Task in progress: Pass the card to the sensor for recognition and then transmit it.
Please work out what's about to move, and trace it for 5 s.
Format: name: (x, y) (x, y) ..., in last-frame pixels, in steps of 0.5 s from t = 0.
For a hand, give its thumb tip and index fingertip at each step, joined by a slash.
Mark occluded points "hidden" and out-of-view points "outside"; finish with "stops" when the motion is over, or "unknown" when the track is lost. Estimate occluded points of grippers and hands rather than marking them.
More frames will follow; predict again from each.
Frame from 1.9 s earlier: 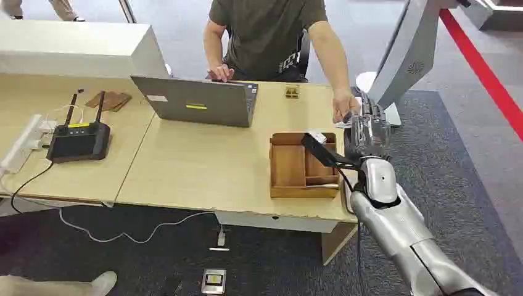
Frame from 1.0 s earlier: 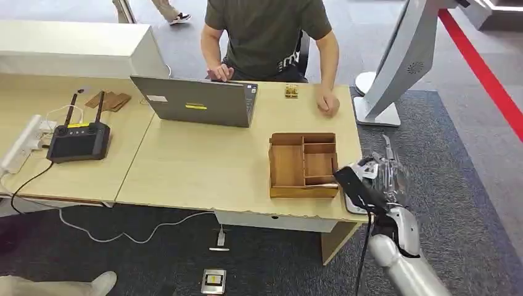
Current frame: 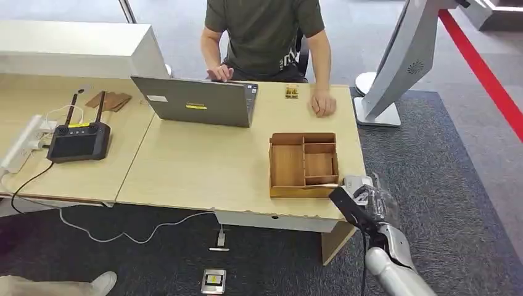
white ID card: (362, 196) (360, 183) (347, 153) (318, 128) (317, 128) (318, 117) (319, 105) (320, 93) (319, 94) (318, 95) (317, 99)
robot hand: (359, 200)/(357, 191) (360, 181)/(358, 173) (345, 155)/(342, 146) (316, 131)/(312, 121) (317, 133)/(315, 120) (332, 150)/(330, 125) (346, 167)/(346, 130) (361, 184)/(362, 135) (329, 205)/(332, 159) (304, 219)/(307, 175) (311, 208)/(310, 166)
human hand on the right: (312, 105)/(319, 114) (312, 105)/(319, 114) (311, 105)/(319, 114) (288, 91)/(295, 104) (303, 112)/(309, 126) (308, 105)/(313, 115) (312, 97)/(317, 104) (316, 90)/(320, 93) (315, 89)/(319, 93) stops

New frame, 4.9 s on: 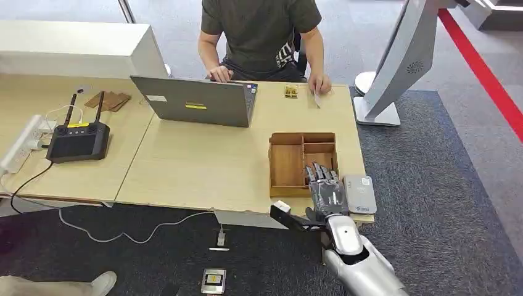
brown card: hidden (322, 183) (322, 183) (322, 183) (322, 183) (322, 183) (322, 183) (321, 182) (320, 177) (324, 160) (325, 145)
robot hand: (309, 210)/(308, 168) (318, 202)/(317, 160) (320, 200)/(319, 158) (320, 199)/(318, 156) (320, 197)/(318, 155) (317, 196)/(316, 154) (317, 194)/(315, 154) (316, 189)/(316, 162) (317, 179)/(318, 167) (324, 160)/(324, 148) (326, 143)/(324, 132)

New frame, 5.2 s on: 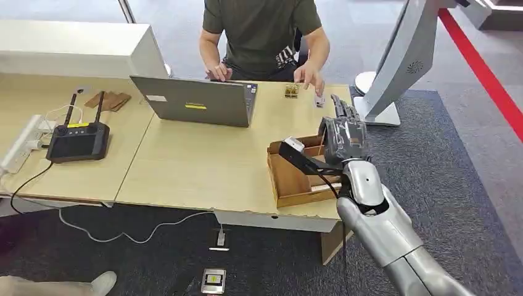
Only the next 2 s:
brown card: (323, 142) (315, 137) (308, 113) (300, 76) (293, 75)
robot hand: (324, 140)/(321, 128) (318, 135)/(314, 125) (324, 138)/(326, 114) (383, 167)/(402, 147) (453, 204)/(485, 218)
human hand on the right: (296, 81)/(306, 87) (293, 123)/(306, 134) (297, 107)/(304, 116) (295, 76)/(299, 78) (291, 70)/(295, 72)

